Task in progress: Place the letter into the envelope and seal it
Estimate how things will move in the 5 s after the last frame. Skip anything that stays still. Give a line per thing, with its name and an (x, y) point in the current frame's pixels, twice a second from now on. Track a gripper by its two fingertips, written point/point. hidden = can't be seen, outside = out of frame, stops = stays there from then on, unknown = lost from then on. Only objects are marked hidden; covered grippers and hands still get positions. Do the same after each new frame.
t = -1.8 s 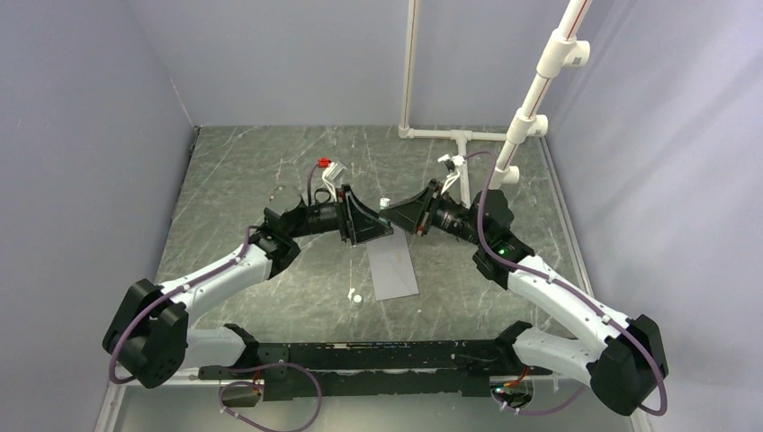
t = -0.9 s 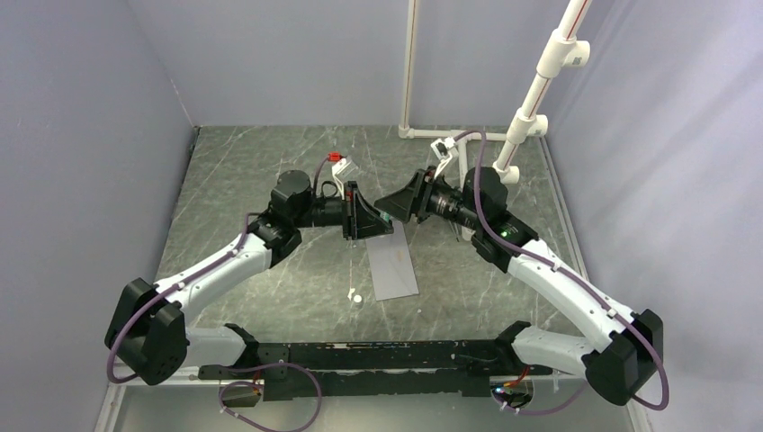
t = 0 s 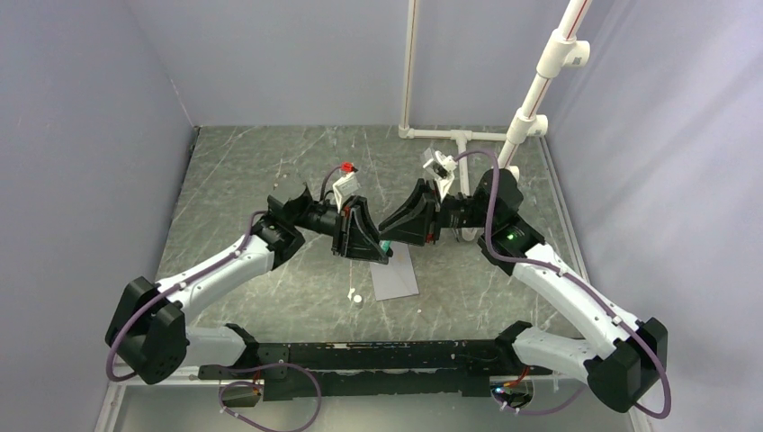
green and white glue stick: (385, 245) (386, 220) (385, 225) (384, 224) (383, 222) (381, 233) (379, 244) (377, 230) (377, 211) (376, 230) (376, 242)
robot's left gripper: (390, 254)/(389, 257) (392, 226)/(393, 228) (390, 224)/(392, 227) (387, 256)/(386, 260) (389, 226)/(390, 229) (386, 222)/(388, 224) (385, 254)/(384, 258) (384, 221)/(386, 225) (382, 217)/(384, 220) (384, 234)/(385, 238) (383, 253)/(382, 257)
robot's right gripper: (379, 235)/(378, 229) (374, 208)/(385, 203) (381, 202)/(385, 202) (382, 240)/(382, 234) (377, 201)/(388, 195) (380, 200)/(382, 200) (377, 236)/(376, 232) (373, 195)/(384, 187) (372, 197)/(382, 195) (373, 213)/(374, 211) (370, 234)/(372, 223)

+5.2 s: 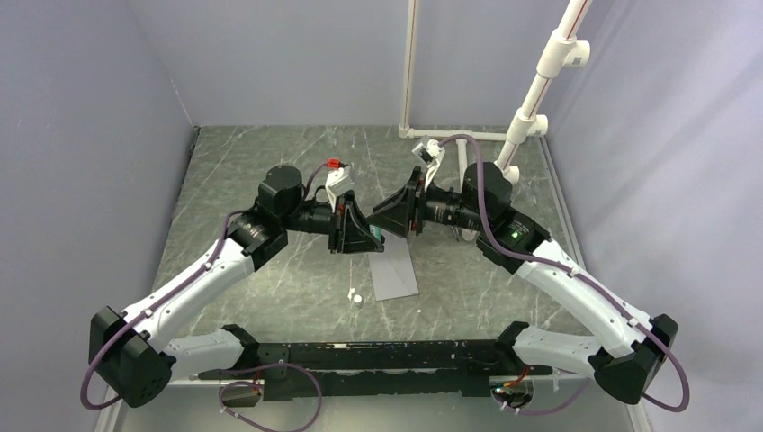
green and white glue stick: (377, 235) (375, 234) (370, 225) (363, 209) (361, 201) (366, 203) (364, 214) (362, 226) hidden hidden hidden
robot's left gripper: (384, 242)/(384, 246) (381, 226)/(385, 240) (381, 227)/(382, 229) (366, 204)/(369, 203) (367, 198)/(369, 197) (359, 195)/(370, 192) (357, 211)/(367, 209) (357, 226)/(361, 226) (360, 232)/(362, 231) (325, 224)/(330, 223) (283, 223)/(289, 221)
robot's right gripper: (367, 218)/(373, 209) (368, 214)/(369, 213) (366, 213)/(379, 201) (373, 223)/(394, 204) (360, 219)/(377, 203) (361, 210)/(364, 207) (366, 231)/(368, 225) (365, 237)/(366, 231) (367, 242)/(368, 237) (364, 250)/(379, 229) (354, 293)/(370, 279)

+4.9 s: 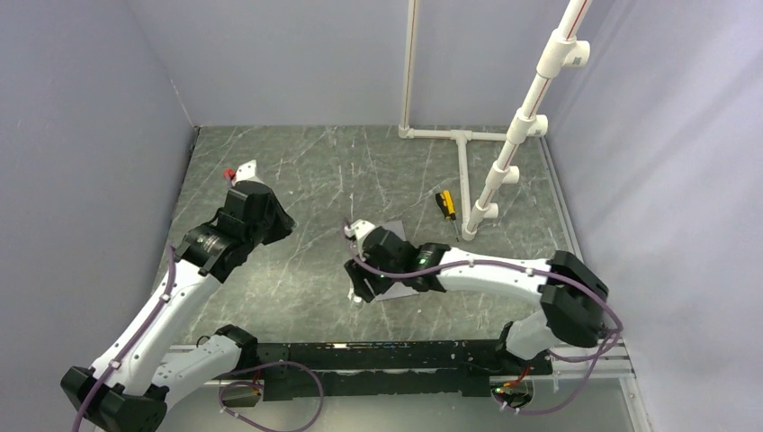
green and white glue stick: hidden hidden hidden hidden hidden (357, 222) (359, 220) (360, 214) (359, 207) (358, 202) (357, 197)
small white cap: (358, 298) hidden hidden hidden hidden (378, 217) (379, 221) (378, 216) (379, 210) (378, 205) (376, 200)
robot's left gripper: (284, 223)/(290, 221) (280, 223)/(286, 221) (279, 225)/(285, 222) (278, 226)/(284, 223) (312, 226)/(317, 225) (351, 220)/(354, 221) (354, 218)/(356, 219) (354, 213)/(356, 214) (354, 204)/(355, 205) (354, 202)/(354, 203) (355, 198)/(354, 200)
robot's right gripper: (356, 291)/(372, 276) (350, 297)/(361, 288) (352, 303)/(361, 294) (354, 300)/(359, 296) (370, 243)/(375, 241) (379, 216)/(383, 213) (380, 221)/(384, 218) (379, 218)/(383, 215) (381, 210)/(383, 206) (381, 206)/(382, 203) (375, 200)/(375, 197)

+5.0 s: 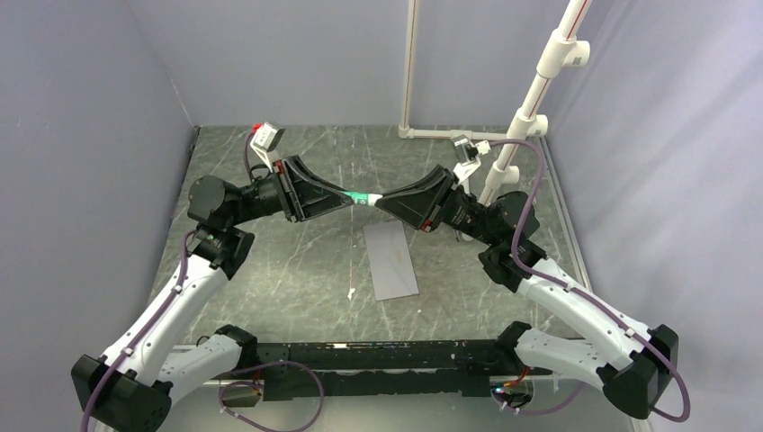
green and white glue stick: (356, 197) (354, 197) (355, 207) (356, 218) (354, 226) (353, 232) (352, 231) (355, 220) (358, 214) (359, 211) (361, 207)
small white cap: (376, 199) (372, 193) (369, 197) (368, 206) (366, 215) (365, 223) (364, 221) (373, 212) (376, 207) stops
robot's left gripper: (354, 198)/(354, 199) (355, 201)/(354, 204) (361, 223)/(361, 226) (358, 231)/(357, 234) (355, 237)/(355, 241) (353, 245)/(352, 249) (352, 243)/(352, 247) (352, 221)/(354, 234) (361, 210)/(361, 212) (361, 207)/(360, 205) (361, 206)/(360, 205)
robot's right gripper: (375, 200)/(375, 197) (369, 195)/(369, 192) (360, 192)/(361, 190) (368, 208)/(370, 205) (365, 222)/(374, 214) (362, 222)/(370, 217) (359, 227)/(361, 225) (367, 215)/(369, 214) (370, 202)/(371, 201) stops

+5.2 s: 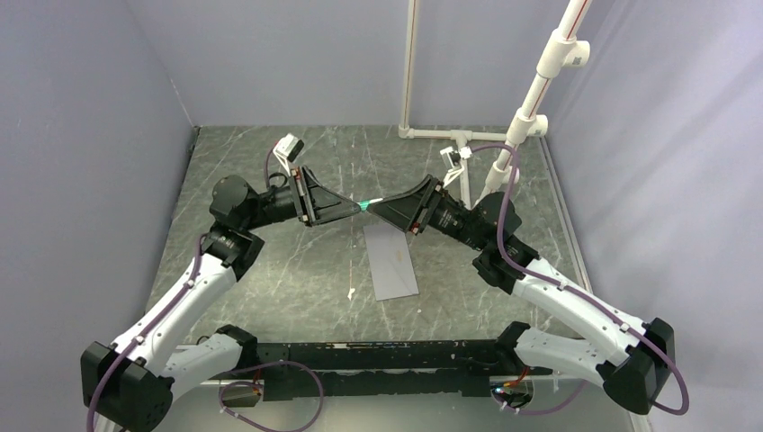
green and white glue stick: (361, 206) (361, 212) (361, 217) (359, 217) (357, 212) (355, 208) (356, 207) (361, 216) (355, 216) (386, 211) hidden
small white cap: (376, 202) (376, 209) (376, 216) (374, 215) (371, 210) (368, 205) (367, 203) (371, 210) (364, 211) (392, 208) hidden
robot's left gripper: (360, 207)/(360, 206) (359, 210)/(359, 210) (359, 217)/(359, 217) (358, 216)/(358, 217) (358, 213)/(358, 214) (359, 209)/(358, 211) (360, 206)/(360, 208) (362, 221)/(363, 223) (353, 219)/(357, 219) (379, 223)/(384, 222) (412, 216)/(417, 215)
robot's right gripper: (368, 204)/(371, 202) (377, 214)/(382, 210) (374, 217)/(376, 213) (372, 214)/(372, 213) (368, 209)/(368, 208) (365, 206)/(364, 205) (358, 199)/(357, 198) (372, 209)/(379, 208) (390, 206)/(407, 202) (411, 199)/(434, 200) (432, 205)/(456, 207)

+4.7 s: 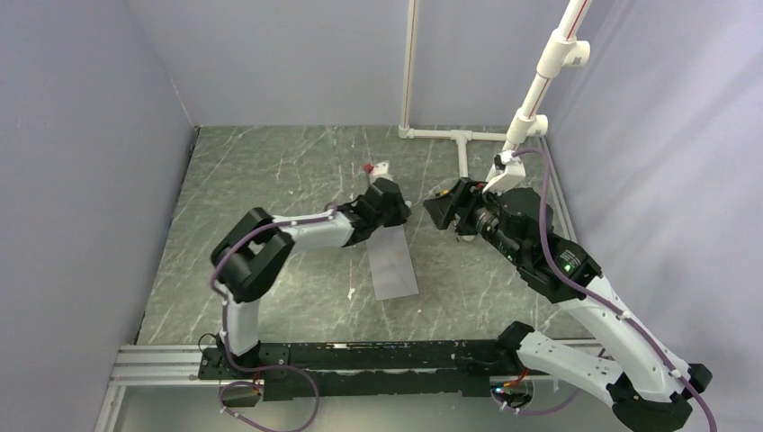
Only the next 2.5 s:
green and white glue stick: (404, 206) hidden (420, 217) stops
small white cap: (409, 204) hidden (421, 228) stops
robot's left gripper: (403, 212)/(408, 212) (413, 217)/(418, 216) (414, 218)/(428, 213) (400, 215)/(427, 209) (318, 218)/(353, 214) (225, 240)/(262, 237)
robot's right gripper: (427, 200)/(451, 202) (438, 207)/(462, 210) (438, 209)/(461, 212) (438, 207)/(471, 210) (445, 226)/(483, 229) (474, 222)/(516, 227)

